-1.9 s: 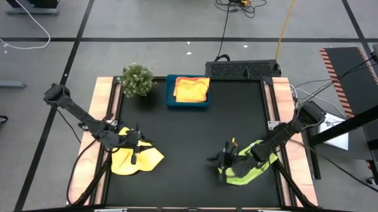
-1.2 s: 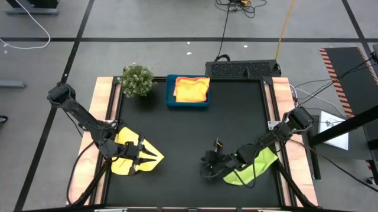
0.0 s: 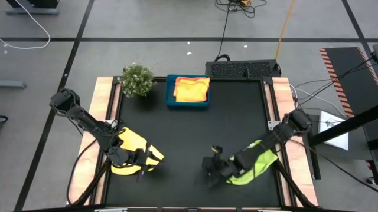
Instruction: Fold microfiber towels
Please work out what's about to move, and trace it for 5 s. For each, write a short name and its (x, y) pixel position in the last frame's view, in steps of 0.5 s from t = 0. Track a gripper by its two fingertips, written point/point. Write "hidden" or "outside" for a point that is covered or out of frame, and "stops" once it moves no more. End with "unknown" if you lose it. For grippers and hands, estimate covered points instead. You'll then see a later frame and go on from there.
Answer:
green microfiber towel: (247, 164) (247, 164) (247, 164) (247, 164) (243, 163) (230, 159) (208, 149) stops
left gripper: (163, 161)/(161, 164) (164, 161)/(162, 164) (165, 161)/(163, 163) (165, 161)/(164, 163) (166, 159)/(165, 161) (169, 156)/(168, 158) (175, 152)/(175, 157) (179, 147)/(179, 154) (183, 143)/(184, 150) (187, 139)/(188, 147) (191, 140)/(192, 146)
right gripper: (207, 166)/(210, 173) (216, 167)/(213, 175) (219, 168)/(217, 174) (222, 169)/(220, 173) (217, 165)/(216, 167) (206, 157)/(206, 159) (193, 149)/(193, 150) stops

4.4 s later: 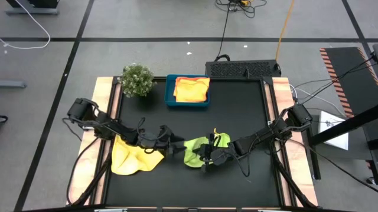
left gripper: (186, 139)/(187, 148) (191, 139)/(193, 146) (190, 143)/(188, 145) (188, 142)/(188, 148) (187, 142)/(187, 150) (187, 143)/(188, 151) (188, 144)/(189, 150) (187, 145)/(188, 150) (182, 147)/(182, 150) (179, 142)/(179, 151) (180, 143)/(179, 151)

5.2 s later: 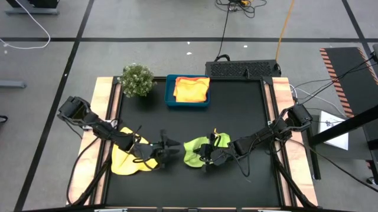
green microfiber towel: (206, 150) (206, 150) (206, 150) (205, 150) (205, 150) (206, 152) (206, 153) (204, 151) (200, 146) stops
left gripper: (181, 144)/(180, 151) (187, 141)/(185, 149) (188, 144)/(187, 146) (187, 144)/(185, 146) (185, 145)/(184, 147) (185, 147)/(184, 149) (185, 145)/(184, 147) (181, 141)/(181, 144) (180, 136)/(180, 144) (185, 134)/(186, 144) (190, 132)/(192, 143)
right gripper: (193, 150)/(193, 152) (193, 150)/(193, 152) (193, 150)/(193, 152) (197, 153)/(199, 159) (200, 153)/(204, 163) (202, 142)/(203, 152) (204, 145)/(205, 151) (204, 145)/(204, 148) stops

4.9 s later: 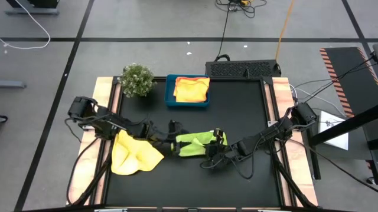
green microfiber towel: (199, 144) (199, 144) (199, 144) (199, 144) (199, 144) (199, 144) (199, 144) (199, 144) (199, 144) (196, 146) (190, 151)
left gripper: (190, 132)/(191, 143) (193, 132)/(194, 142) (194, 134)/(195, 144) (195, 138)/(196, 143) (195, 142)/(196, 145) (194, 141)/(194, 146) (192, 139)/(193, 147) (193, 141)/(194, 147) (192, 145)/(192, 147) (182, 152)/(181, 153) (172, 164)/(171, 166)

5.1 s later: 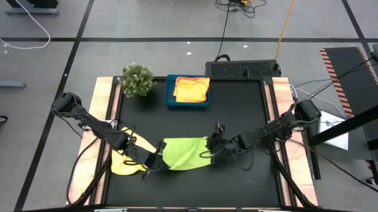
right gripper: (206, 138)/(205, 146) (204, 137)/(204, 143) (204, 137)/(203, 143) (203, 137)/(203, 142) (203, 138)/(203, 140) (201, 138)/(201, 140) stops

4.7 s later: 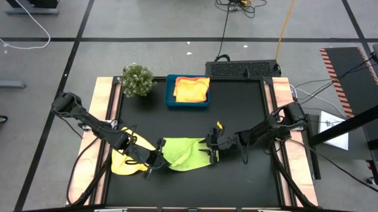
green microfiber towel: (189, 153) (189, 153) (189, 153) (189, 153) (189, 153) (191, 148) (192, 124) (194, 129) (192, 139) (189, 149) (189, 147)
left gripper: (172, 163)/(171, 165) (172, 163)/(171, 165) (172, 163)/(171, 165) (172, 163)/(171, 165) (173, 160)/(172, 162) (174, 148)/(174, 150) (162, 116)/(162, 118) (165, 124)/(165, 126) (165, 138)/(164, 140) (164, 152)/(163, 154) (166, 140)/(166, 141)
right gripper: (198, 143)/(198, 150) (200, 138)/(199, 145) (201, 136)/(200, 143) (201, 138)/(201, 141) (200, 139)/(200, 141) (209, 136)/(209, 138) (226, 117)/(225, 119) (224, 135)/(223, 137) (221, 149)/(220, 150) (217, 162)/(217, 164) (215, 152)/(215, 153)

